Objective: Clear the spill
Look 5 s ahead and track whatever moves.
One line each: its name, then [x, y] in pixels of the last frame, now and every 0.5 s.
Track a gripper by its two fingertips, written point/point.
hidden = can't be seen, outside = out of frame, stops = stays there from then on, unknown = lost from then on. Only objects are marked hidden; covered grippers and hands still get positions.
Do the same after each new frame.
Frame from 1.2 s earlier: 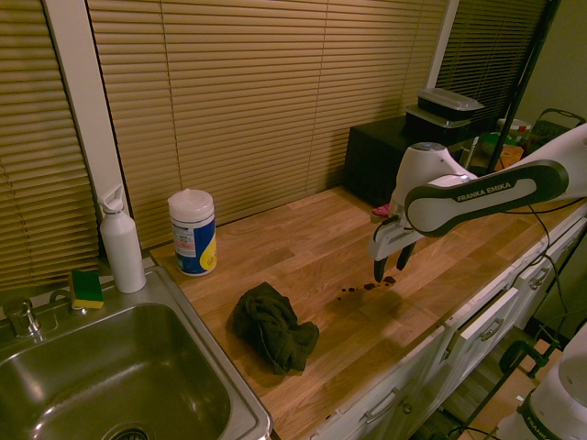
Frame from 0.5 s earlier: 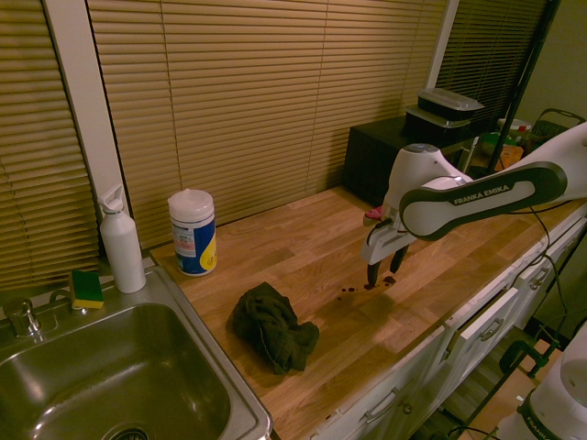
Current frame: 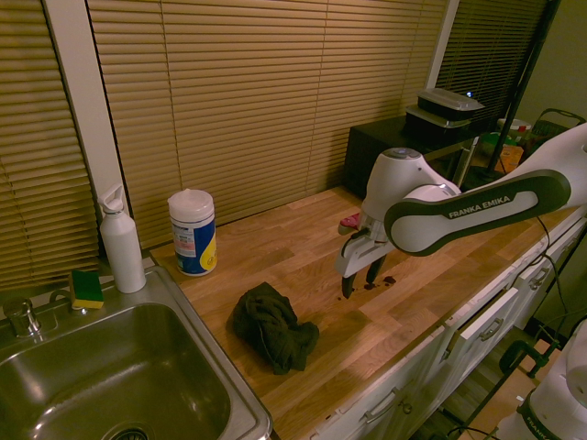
dark green towel: [274, 328] [274, 328] [274, 328] [274, 328] [274, 328] [277, 328] [283, 318] [303, 302] [331, 290] [358, 279] [382, 269]
gripper: [367, 281]/[345, 295] [333, 287]/[309, 301] [306, 297]/[279, 310] [288, 313]/[259, 327] [288, 318]/[260, 333] [283, 320]/[267, 329] [287, 310]/[278, 314] [310, 290]/[301, 294] [339, 281]/[331, 285] [369, 271]/[361, 274] [398, 260]/[391, 262]

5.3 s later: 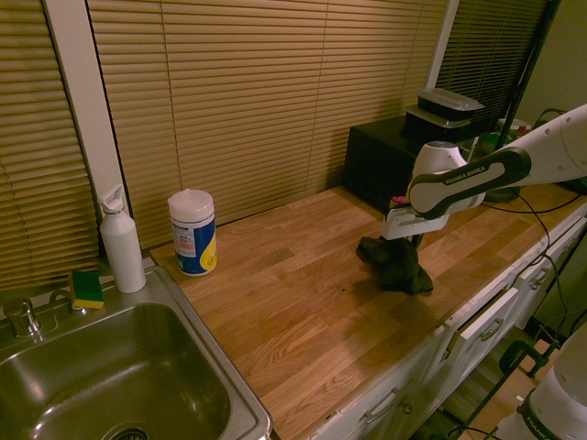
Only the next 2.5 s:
dark green towel: [395, 263] [394, 265] [357, 293] [318, 319] [284, 330] [278, 332]
gripper: [410, 256]/[403, 258] [400, 261]/[393, 263] [359, 288]/[351, 292] [314, 311]/[305, 316] [278, 322]/[268, 327] [273, 323]/[264, 329]

